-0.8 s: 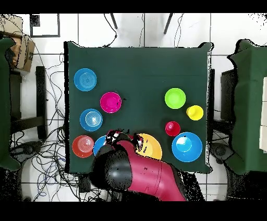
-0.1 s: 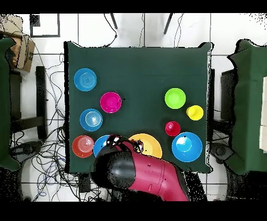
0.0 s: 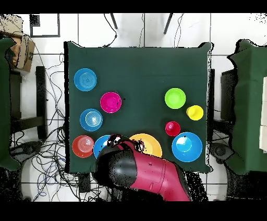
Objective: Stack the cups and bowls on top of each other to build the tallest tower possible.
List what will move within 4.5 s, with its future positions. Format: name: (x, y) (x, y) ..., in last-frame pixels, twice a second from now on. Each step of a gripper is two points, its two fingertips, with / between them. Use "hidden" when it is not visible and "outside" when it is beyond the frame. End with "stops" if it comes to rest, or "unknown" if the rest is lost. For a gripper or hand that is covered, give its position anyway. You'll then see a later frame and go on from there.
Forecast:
gripper: (125, 136)/(135, 139) (127, 133)/(136, 136) (128, 131)/(137, 134) (133, 131)/(141, 134) (135, 127)/(143, 130) (140, 121)/(147, 124) (142, 117)/(149, 119) (142, 117)/(149, 119) (143, 119)/(150, 121) (149, 118)/(156, 120)

